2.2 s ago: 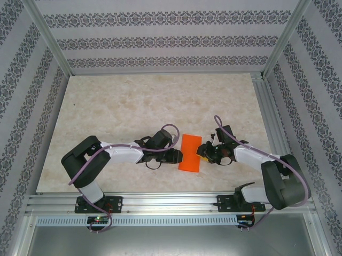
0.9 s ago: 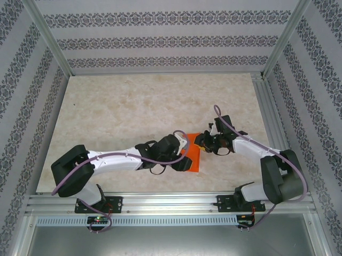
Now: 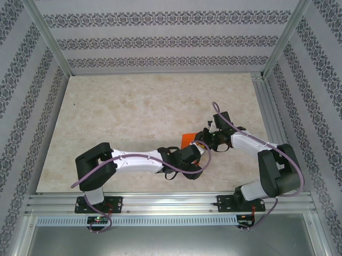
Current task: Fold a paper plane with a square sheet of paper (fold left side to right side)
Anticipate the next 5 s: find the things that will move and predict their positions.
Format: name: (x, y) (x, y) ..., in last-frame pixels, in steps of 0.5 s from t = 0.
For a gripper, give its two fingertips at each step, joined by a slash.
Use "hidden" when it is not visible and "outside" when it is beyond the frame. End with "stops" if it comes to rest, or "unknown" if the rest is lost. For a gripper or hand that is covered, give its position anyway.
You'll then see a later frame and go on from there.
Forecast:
robot's left gripper: (188, 163)/(198, 171) (191, 166)/(193, 168) (191, 167)/(192, 167) (189, 164)/(190, 164) (185, 160)/(185, 160) (183, 159)/(183, 160) (180, 158)/(180, 158) stops
robot's right gripper: (194, 142)/(196, 144) (194, 143)/(197, 145) (194, 141)/(198, 145) (202, 142)/(207, 146) (201, 163)/(202, 164) (196, 169)/(197, 170) stops

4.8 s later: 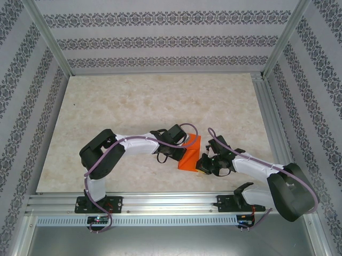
robot's right gripper: (196, 169)/(197, 170) (196, 169)/(197, 169) (196, 169)/(197, 169) (196, 168)/(197, 169) (195, 155)/(196, 157) (188, 151)/(189, 152) (188, 152)/(189, 153) stops

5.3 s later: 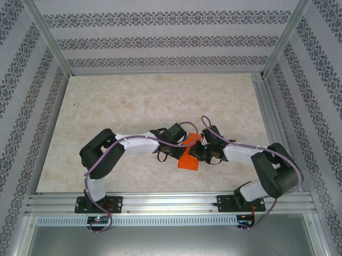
robot's left gripper: (179, 153)/(180, 153) (179, 152)/(180, 153) (175, 148)/(180, 150) (183, 163)/(187, 164) (183, 165)/(187, 166) (181, 165)/(185, 166) (181, 165)/(185, 166) (181, 164)/(184, 166) (182, 163)/(185, 164) (181, 163)/(184, 164) (171, 164)/(174, 165)

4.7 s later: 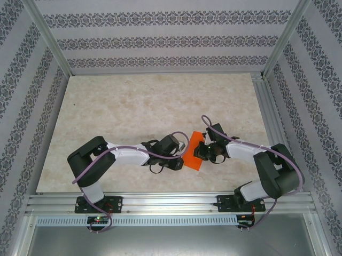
robot's left gripper: (178, 164)/(181, 165) (174, 161)/(177, 161) (184, 160)/(187, 161) (183, 161)/(186, 162) stops
robot's right gripper: (194, 156)/(195, 156) (195, 155)/(195, 156) (195, 155)/(195, 155) (193, 154)/(194, 154) (188, 159)/(188, 160) (191, 157)/(191, 158) (200, 156)/(200, 156) (209, 153)/(210, 153) (194, 152)/(195, 153) (194, 155)/(194, 156) (206, 154)/(206, 154)

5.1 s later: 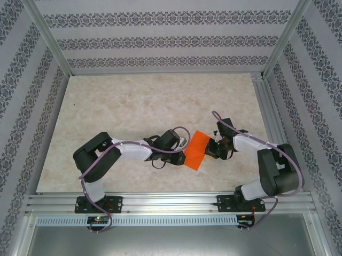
orange folded paper: (197, 150) (195, 151) (193, 151) (193, 151) (193, 151) (193, 151) (194, 145) (194, 118) (187, 107) (187, 105) (183, 107)
robot's left gripper: (181, 160)/(183, 161) (174, 156)/(181, 158) (176, 152)/(183, 153) (183, 148)/(187, 148) (183, 146)/(184, 146) (183, 146)/(184, 146) (173, 142)/(179, 142) (164, 125)/(173, 122) (175, 118)/(177, 114) (178, 114)/(178, 113) (178, 115)/(178, 115)
robot's right gripper: (206, 154)/(206, 154) (207, 146)/(211, 148) (202, 145)/(210, 150) (200, 147)/(207, 153) (198, 147)/(205, 154) (194, 149)/(198, 154) (194, 147)/(194, 147) (196, 117)/(196, 117) (189, 108)/(189, 108) (188, 107)/(188, 107) (188, 109)/(189, 111)

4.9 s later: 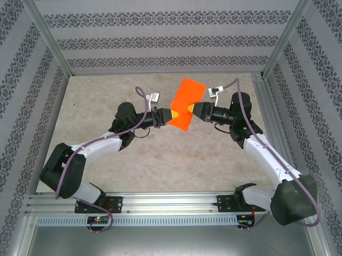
orange folded paper: (186, 105) (170, 118) (157, 129) (161, 133) (164, 137) (167, 141) stops
robot's left gripper: (178, 115)/(178, 115) (171, 121)/(171, 121) (154, 138)/(154, 138) (167, 145)/(173, 150) (163, 131)/(176, 134) (145, 138)/(157, 134) (147, 136)/(159, 132) (149, 138)/(160, 134) (153, 141)/(162, 137) (156, 141)/(163, 138) (159, 140)/(163, 138)
robot's right gripper: (188, 109)/(188, 109) (198, 118)/(203, 121) (221, 121)/(231, 127) (228, 127)/(239, 134) (201, 136)/(210, 141) (166, 132)/(175, 135) (166, 128)/(176, 130) (169, 130)/(178, 131) stops

